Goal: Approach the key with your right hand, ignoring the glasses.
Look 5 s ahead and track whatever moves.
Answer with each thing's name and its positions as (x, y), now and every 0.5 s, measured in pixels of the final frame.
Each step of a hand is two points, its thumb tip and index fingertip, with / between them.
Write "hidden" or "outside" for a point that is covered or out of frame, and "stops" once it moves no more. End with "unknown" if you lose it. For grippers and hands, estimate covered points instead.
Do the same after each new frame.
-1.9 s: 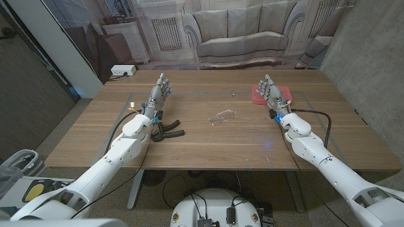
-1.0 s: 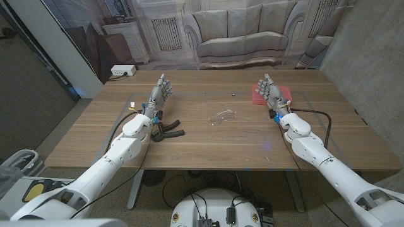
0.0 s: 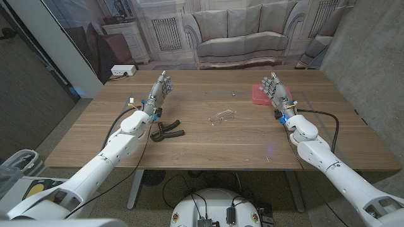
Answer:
right robot hand: (273, 73)/(264, 78) (275, 73)/(267, 78) (280, 72)/(271, 77) (287, 72)/(276, 76) (291, 72)/(280, 76) (296, 73)/(284, 76) (300, 73)/(288, 77) (304, 73)/(291, 77) (307, 74)/(294, 78) (311, 76)/(298, 79) (316, 77)/(302, 81)

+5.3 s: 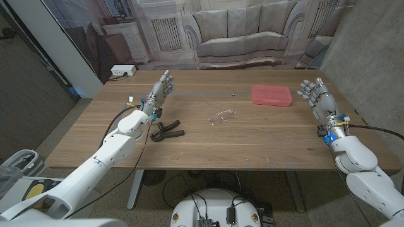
right robot hand: (318, 78)/(304, 81) (322, 79)/(308, 82) (326, 81)/(311, 83) (330, 83)/(314, 84) (333, 85)/(318, 86) (336, 87)/(321, 88) (340, 92)/(324, 93) (344, 98)/(328, 98) (344, 103)/(328, 103) (342, 106)/(327, 105) (340, 108)/(327, 107)

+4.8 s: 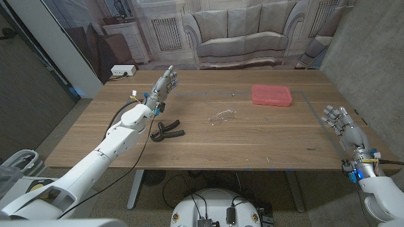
right robot hand: (341, 107)/(327, 107) (337, 110)/(326, 107) (326, 112)/(323, 107) (318, 113)/(322, 106) (316, 114)/(323, 106) (312, 117)/(321, 108) (309, 120)/(319, 109) (305, 123)/(316, 111) (301, 125)/(312, 113) (299, 128)/(310, 117) (297, 130)/(308, 120)

